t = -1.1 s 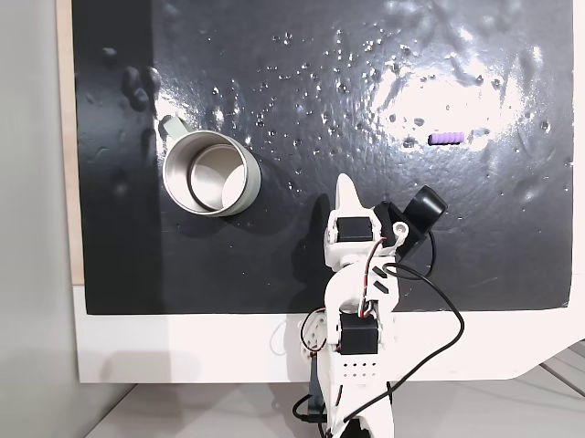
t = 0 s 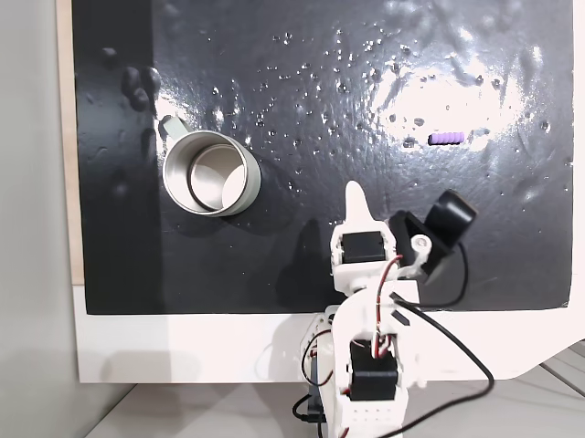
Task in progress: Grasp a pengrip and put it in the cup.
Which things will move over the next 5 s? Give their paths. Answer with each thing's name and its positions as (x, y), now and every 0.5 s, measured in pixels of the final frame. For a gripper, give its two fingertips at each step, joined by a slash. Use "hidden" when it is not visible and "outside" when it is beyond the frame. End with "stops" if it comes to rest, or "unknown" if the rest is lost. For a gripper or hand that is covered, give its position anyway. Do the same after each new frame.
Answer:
purple pen grip: (446, 139) (446, 139) (446, 139) (446, 139) (447, 140) (449, 148) (439, 151) (418, 150) (402, 149) hidden hidden
white robot gripper: (354, 183)/(351, 182) (415, 166)/(413, 173) (466, 146)/(463, 165) (469, 116)/(465, 159) (457, 116)/(456, 159) (455, 137)/(454, 158) (443, 144)/(442, 157) (423, 143)/(422, 157) (388, 145)/(388, 158) (288, 158)/(293, 170) (208, 169)/(218, 179)

